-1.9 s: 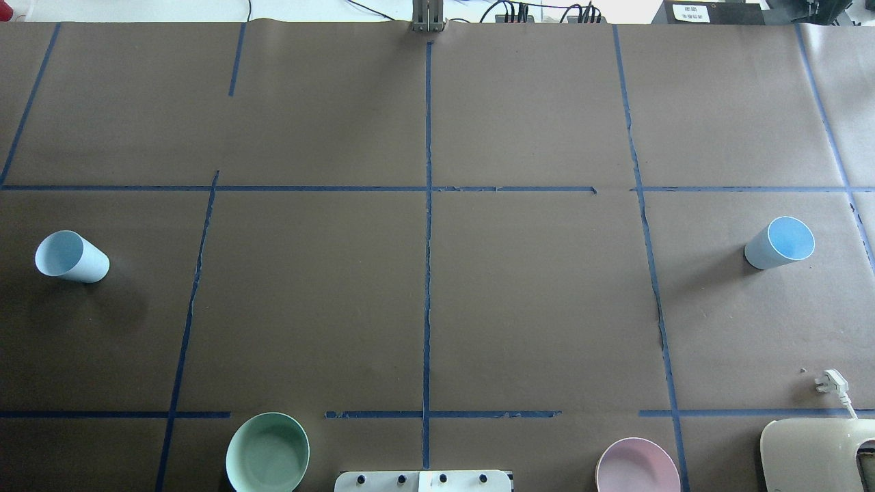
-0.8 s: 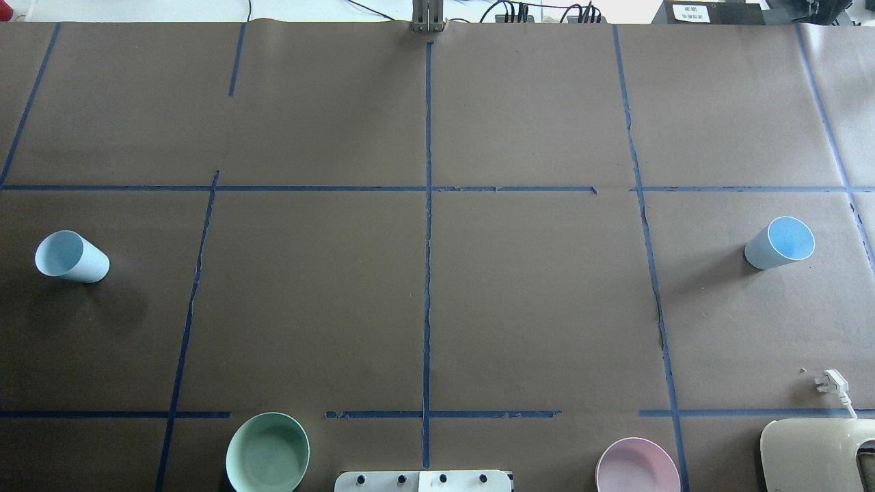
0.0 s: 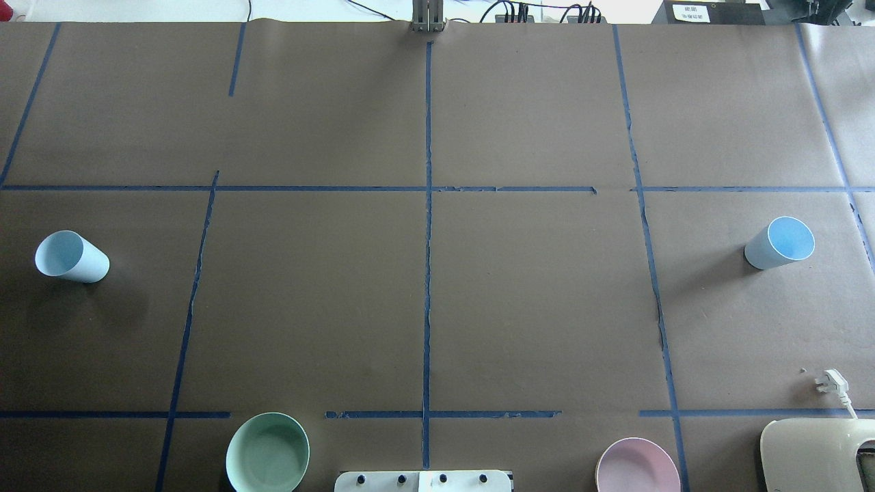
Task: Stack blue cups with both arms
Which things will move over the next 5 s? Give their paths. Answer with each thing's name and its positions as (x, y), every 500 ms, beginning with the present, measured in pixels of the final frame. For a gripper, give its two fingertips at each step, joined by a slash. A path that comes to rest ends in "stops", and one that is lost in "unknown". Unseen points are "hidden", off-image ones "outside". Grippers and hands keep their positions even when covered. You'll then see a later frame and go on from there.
pale blue cup: (72, 257) (72, 257) (72, 257) (72, 257) (72, 257) (72, 257) (75, 256) (78, 255) (143, 243) (269, 222) (358, 231)
robot's left gripper: outside outside outside outside/(5, 223) (4, 256)/(53, 247) (20, 260)/(69, 253) (31, 260)/(74, 254) (62, 261)/(66, 260) (111, 225)/(113, 225) (292, 223)/(294, 222) (397, 257)/(398, 257)

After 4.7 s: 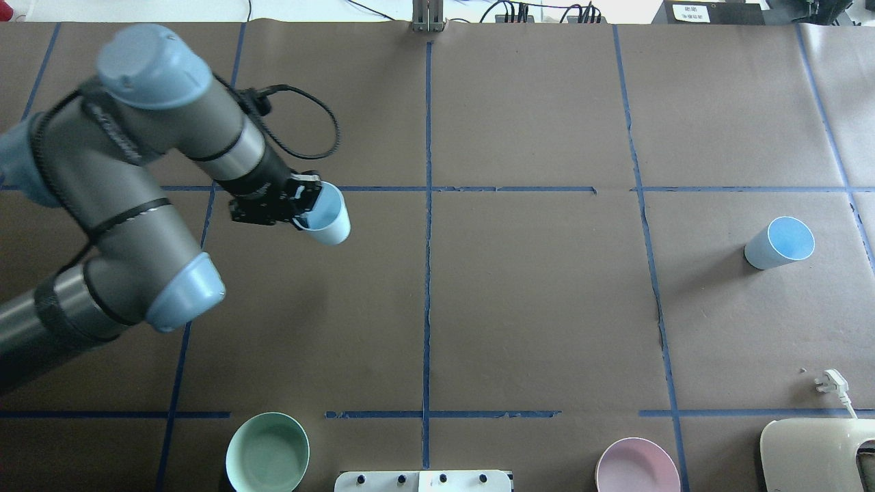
pale blue cup: (323, 213) (385, 244) (424, 266) (417, 272) stops
blue cup: (779, 243) (779, 243) (779, 243) (779, 243) (779, 243) (779, 243) (779, 243) (779, 243) (779, 243) (779, 243) (766, 225)
robot's left gripper: (361, 238)/(363, 238) (405, 266)/(407, 265) (407, 274)/(410, 273) (391, 286)/(435, 271) (378, 277)/(430, 259) (295, 257)/(356, 241) (182, 242)/(253, 232) (93, 231)/(170, 225) (79, 230)/(157, 224) stops
robot's right gripper: outside outside outside outside outside outside (865, 190)/outside (803, 227)/(851, 228) (786, 241)/(834, 241) (783, 247)/(816, 246) (786, 235)/(788, 235)

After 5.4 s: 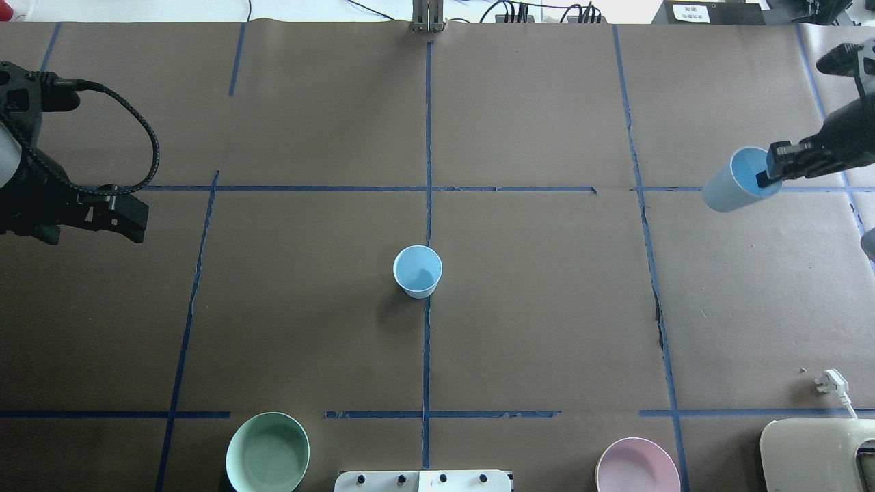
blue cup: (741, 179) (638, 200) (536, 220) (433, 241) (419, 247) (418, 259) (417, 269) stops
robot's left gripper: (60, 236)/(138, 234) outside/(70, 241) outside outside outside outside outside outside outside outside outside
robot's right gripper: (757, 183)/(759, 184) (624, 159)/(626, 160) (485, 232)/(488, 232) (447, 248)/(449, 248) (440, 254)/(442, 254) (438, 254)/(442, 255) (419, 249)/(462, 255) (466, 226)/(525, 231) (615, 159)/(671, 155) (821, 147)/(870, 138) outside

